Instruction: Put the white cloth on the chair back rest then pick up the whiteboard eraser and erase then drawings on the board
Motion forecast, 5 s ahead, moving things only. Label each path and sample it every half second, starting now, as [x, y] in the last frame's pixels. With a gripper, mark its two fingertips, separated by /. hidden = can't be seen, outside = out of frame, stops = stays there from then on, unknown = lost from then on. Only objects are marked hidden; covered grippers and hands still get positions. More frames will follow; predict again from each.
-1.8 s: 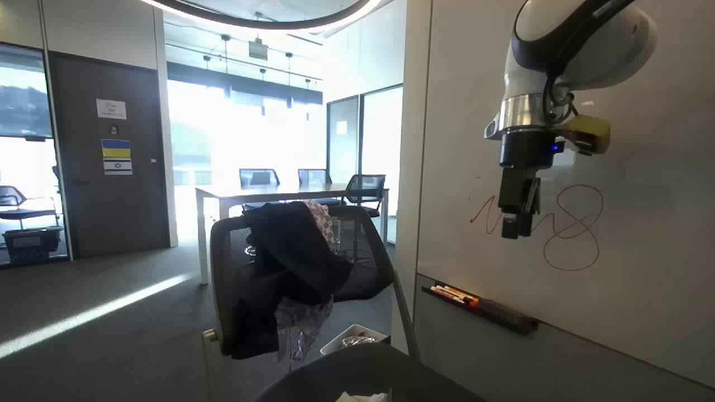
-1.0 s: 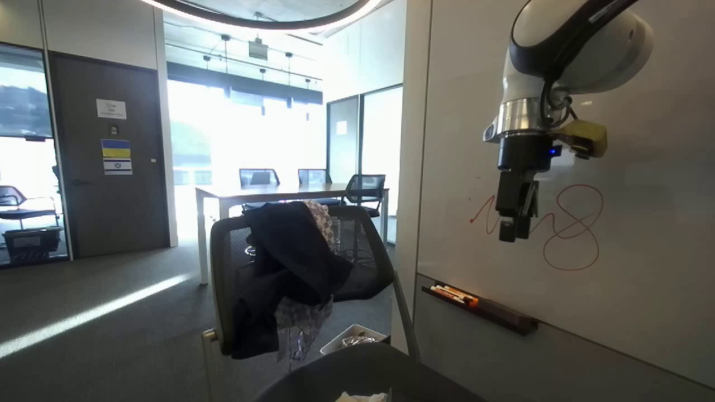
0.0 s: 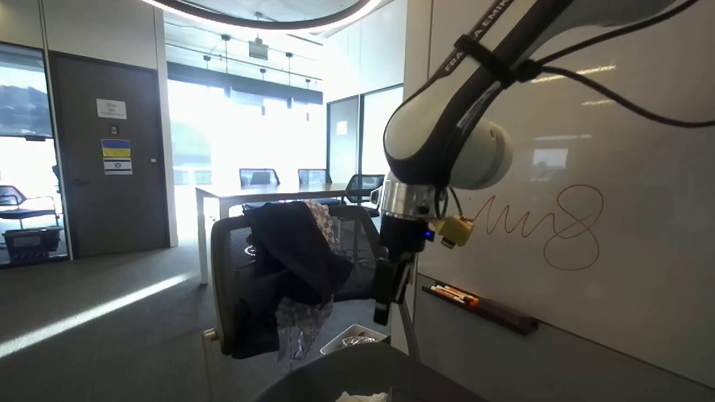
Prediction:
white cloth: [364, 399] [364, 399] [364, 399] [364, 399] [361, 398] [376, 388] [375, 304] [372, 214] [339, 150] [294, 148] [288, 176]
gripper: [399, 301]/[384, 320] [374, 342]/[364, 373] [358, 387]/outside outside outside [379, 385]/[377, 390] [381, 294]/[378, 298] [381, 186]/[377, 188] [355, 98]/[351, 100] [286, 106]/[282, 109] [287, 146]/[284, 149]

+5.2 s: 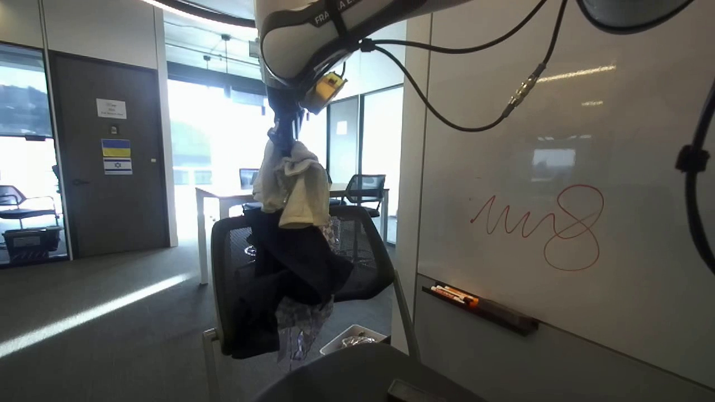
white cloth: [293, 185] [297, 196] [298, 203] stops
gripper: [292, 151]/[289, 155] [303, 165]/[300, 169] [310, 165]/[298, 177] [322, 142]/[307, 155] [350, 184]/[338, 191] [385, 259]/[372, 274] [401, 286]/[386, 303] [409, 316]/[396, 337] [417, 362]/[403, 387] [424, 383]/outside [420, 390]/outside

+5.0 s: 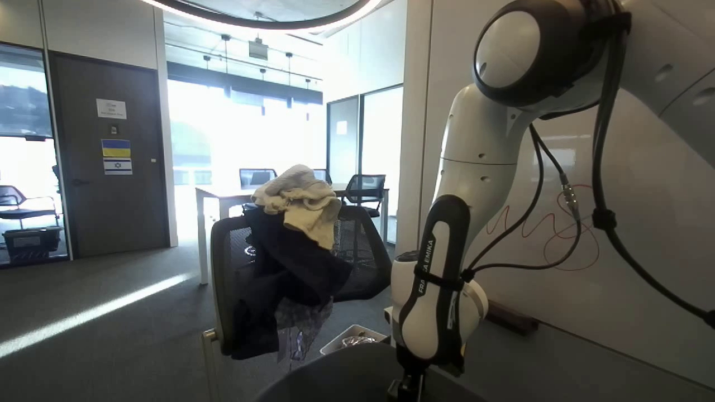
black whiteboard eraser: [416, 394] [416, 394] [444, 374] [476, 315] [474, 274] [501, 256] [521, 253] [541, 251] [551, 249] [561, 247] [581, 232]
gripper: [420, 390]/outside [418, 397]/outside [444, 369]/[436, 384] [480, 309]/[468, 322] [481, 268]/[466, 280] [509, 246]/[494, 261] [536, 230]/[522, 246] [544, 240]/[530, 256] [547, 236]/[532, 251] [564, 229]/[546, 243] [594, 224]/[571, 235]

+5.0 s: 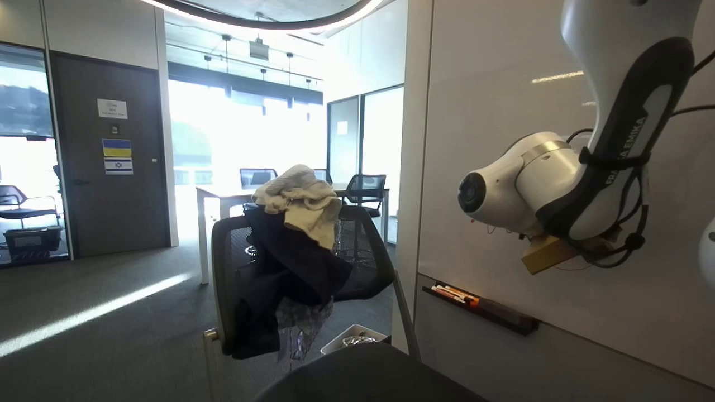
black whiteboard eraser: [581, 232] [573, 219] [553, 223] [530, 231] [513, 229] [517, 217] [512, 219] [503, 228] [505, 212] [503, 202] [492, 214]
gripper: [594, 224]/[571, 235] [595, 208]/[571, 219] [527, 195]/[508, 207] [532, 221]/[515, 233] [518, 220]/[501, 229] [531, 201]/[515, 210] [524, 212]/[508, 220] [509, 222]/[494, 230] [515, 205]/[500, 214] [516, 185]/[500, 193] [499, 207]/[485, 215]

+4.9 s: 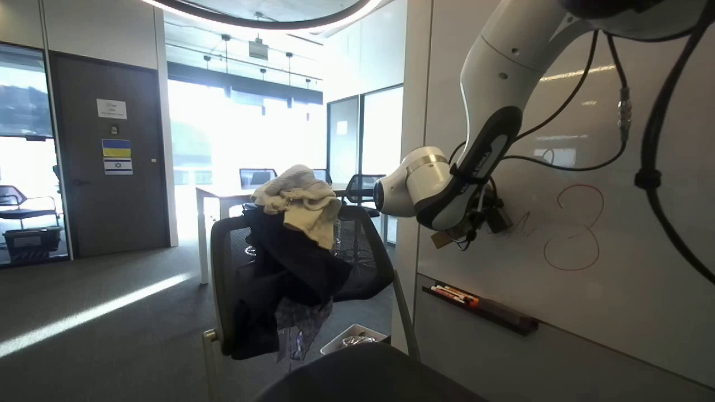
black whiteboard eraser: [493, 212] [491, 223] [494, 209] [486, 197] [475, 216] [481, 235] [504, 239] [533, 238] [540, 266] [538, 259] [523, 233]
gripper: [501, 202]/[487, 210] [497, 219]/[484, 226] [504, 202]/[490, 210] [498, 182]/[484, 191] [477, 210]/[464, 219] [488, 233]/[475, 244] [516, 225]/[500, 234] [546, 227]/[528, 235] [548, 261]/[532, 271] [560, 252]/[541, 259] [543, 222]/[524, 228]

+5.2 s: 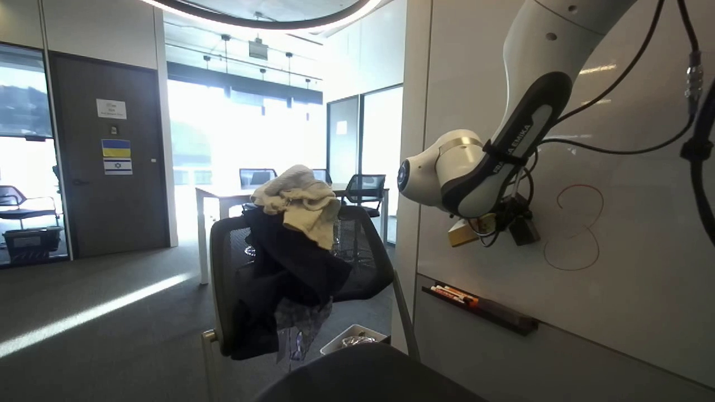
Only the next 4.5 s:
black whiteboard eraser: [517, 222] [503, 232] [504, 245] [520, 243] [530, 240] [520, 232] [494, 236] [447, 277] [400, 348] hidden
gripper: [529, 214]/[511, 220] [511, 224]/[495, 232] [512, 237]/[496, 245] [529, 243]/[511, 250] [548, 231]/[527, 236] [533, 225]/[511, 232] [508, 225]/[486, 234] [455, 262]/[435, 273] [402, 334]/[384, 349] outside

